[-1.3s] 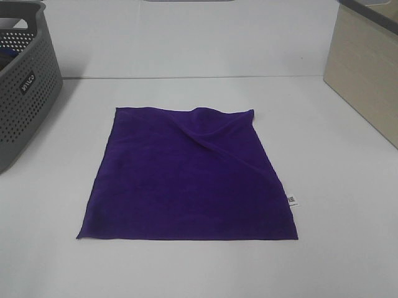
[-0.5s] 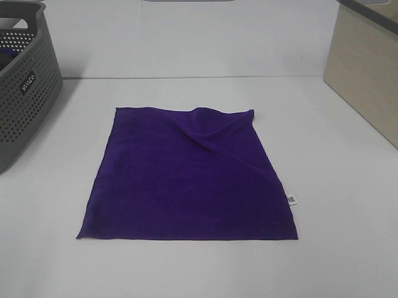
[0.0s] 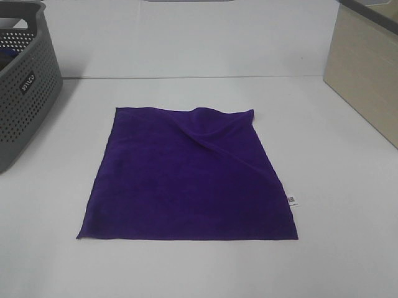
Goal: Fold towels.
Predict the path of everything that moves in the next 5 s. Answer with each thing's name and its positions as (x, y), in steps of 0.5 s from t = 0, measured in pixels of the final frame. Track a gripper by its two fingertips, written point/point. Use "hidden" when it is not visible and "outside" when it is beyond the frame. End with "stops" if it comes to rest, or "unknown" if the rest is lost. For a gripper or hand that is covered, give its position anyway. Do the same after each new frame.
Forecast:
left gripper: outside outside outside outside outside outside (43, 189)/(9, 196) (78, 216)/(29, 225) (79, 211)/(28, 221) (79, 208)/(28, 218) (91, 207)/(44, 217)
right gripper: outside outside outside outside outside outside (338, 144)/(384, 157) (335, 170)/(378, 188) (332, 167)/(376, 188) (307, 180)/(351, 199) (275, 196)/(317, 213)

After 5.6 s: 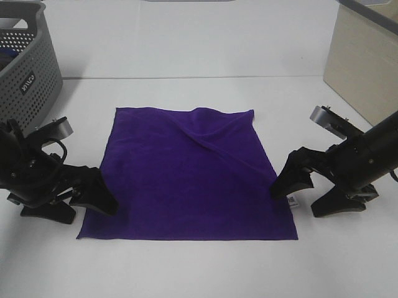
purple towel: (187, 179) (188, 178) (194, 174) (195, 162) (193, 132) (186, 128) (186, 130) (187, 135) (187, 137) (187, 137) (190, 137)
left gripper: (115, 210)/(73, 220) (136, 212)/(94, 217) (140, 211)/(131, 210) (132, 193)/(125, 193) (121, 125)/(115, 126) (123, 104)/(118, 106) (131, 113)/(126, 114) (143, 122)/(114, 119) (126, 122)/(81, 115) (123, 131)/(83, 138) (128, 139)/(101, 146)
right gripper: (272, 194)/(313, 212) (247, 205)/(285, 216) (259, 220)/(270, 218) (266, 194)/(272, 195) (266, 115)/(272, 116) (249, 100)/(254, 100) (246, 105)/(251, 105) (240, 115)/(265, 112) (251, 96)/(291, 87) (259, 100)/(302, 93) (266, 83)/(312, 77)

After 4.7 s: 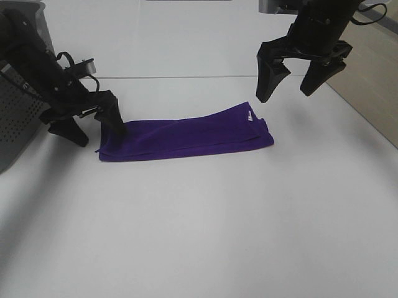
purple towel: (187, 137) (192, 138) (197, 139) (188, 126) (210, 128) (218, 130) (228, 130) stops
left gripper: (122, 134)/(84, 145) (131, 141)/(109, 147) (139, 148)/(134, 148) (158, 102)/(152, 102) (219, 106)/(213, 108) (247, 110)/(231, 112) (241, 99)/(206, 98) (188, 70)/(151, 59) outside outside outside
right gripper: (262, 101)/(305, 94) (268, 74)/(315, 69) (275, 48)/(325, 43) (281, 9)/(336, 10) outside outside outside outside outside outside outside

